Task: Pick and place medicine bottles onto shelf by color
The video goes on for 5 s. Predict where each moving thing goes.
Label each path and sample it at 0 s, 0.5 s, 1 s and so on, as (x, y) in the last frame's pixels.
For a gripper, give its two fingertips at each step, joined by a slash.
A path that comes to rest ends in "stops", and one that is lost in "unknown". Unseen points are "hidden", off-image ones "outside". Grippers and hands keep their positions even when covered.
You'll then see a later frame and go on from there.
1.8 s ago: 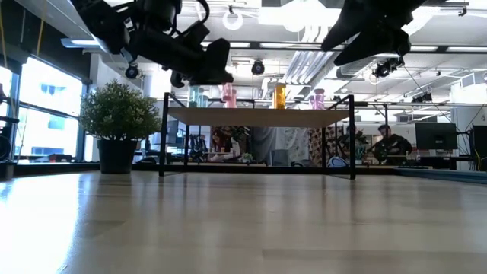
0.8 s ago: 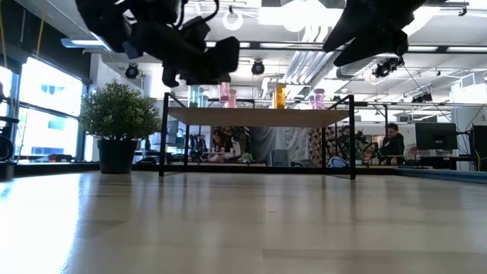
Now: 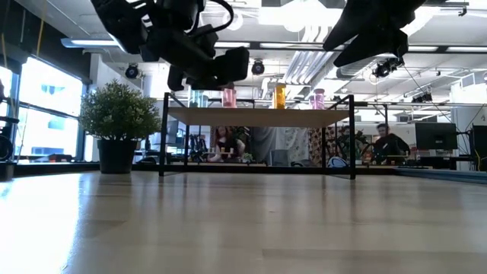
robot's left gripper: (225, 87)/(233, 86) (226, 91)/(234, 90) (226, 92)/(234, 91) (225, 93)/(235, 91) (225, 88)/(238, 86) (225, 81)/(238, 79) (226, 74)/(239, 72) (230, 51)/(243, 49) (229, 24)/(238, 19) (218, 28)/(220, 17) (210, 9)/outside
robot's right gripper: (326, 51)/(335, 65) (326, 50)/(335, 65) (326, 50)/(335, 65) (326, 50)/(335, 65) (326, 50)/(335, 65) (326, 50)/(335, 65) (326, 50)/(335, 65) (326, 49)/(335, 65) (349, 69)/(359, 84) (438, 80)/(447, 97) outside

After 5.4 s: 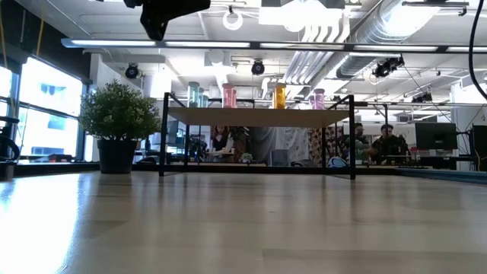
purple medicine bottle: hidden hidden hidden hidden hidden hidden hidden hidden hidden (402, 70) (369, 68)
robot's left gripper: (211, 3)/outside (211, 4)/outside (211, 6)/outside (211, 7)/outside (211, 6)/outside (211, 7)/outside (211, 8)/outside (211, 8)/outside (211, 7)/outside (211, 7)/outside (218, 26)/(220, 12)
robot's right gripper: outside outside outside outside outside outside outside outside outside (393, 61)/(394, 68) (341, 61)/(344, 67)

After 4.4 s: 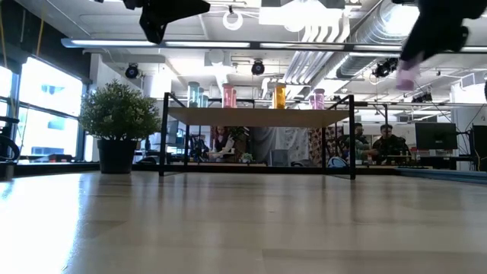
purple medicine bottle: (409, 71) (375, 69) (342, 66) (327, 83) (324, 93) stops
robot's left gripper: (211, 7)/outside (216, 19)/(218, 5) (223, 41)/(226, 31) (221, 52)/(224, 43) stops
robot's right gripper: (409, 63)/(410, 70) (348, 61)/(351, 66) (327, 53)/(329, 57) (323, 80)/(327, 82) (319, 96)/(323, 97) (318, 96)/(322, 97) (318, 97)/(322, 98) (318, 96)/(323, 97) (319, 96)/(324, 97) (318, 95)/(325, 98) (317, 92)/(324, 94)

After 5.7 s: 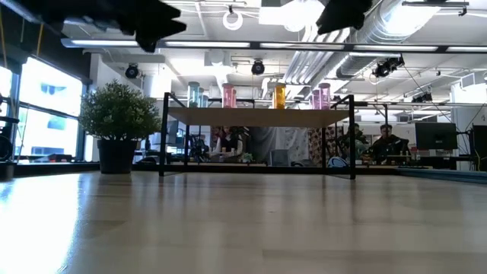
robot's left gripper: (188, 25)/(184, 14) (162, 48)/(153, 37) (146, 48)/(136, 37) (135, 50)/(124, 39) (135, 67)/(126, 57) (137, 71)/(131, 64) stops
robot's right gripper: (316, 29)/(319, 37) (352, 24)/(345, 37) (373, 52)/(366, 61) (390, 50)/(381, 61) (390, 57)/(380, 70) stops

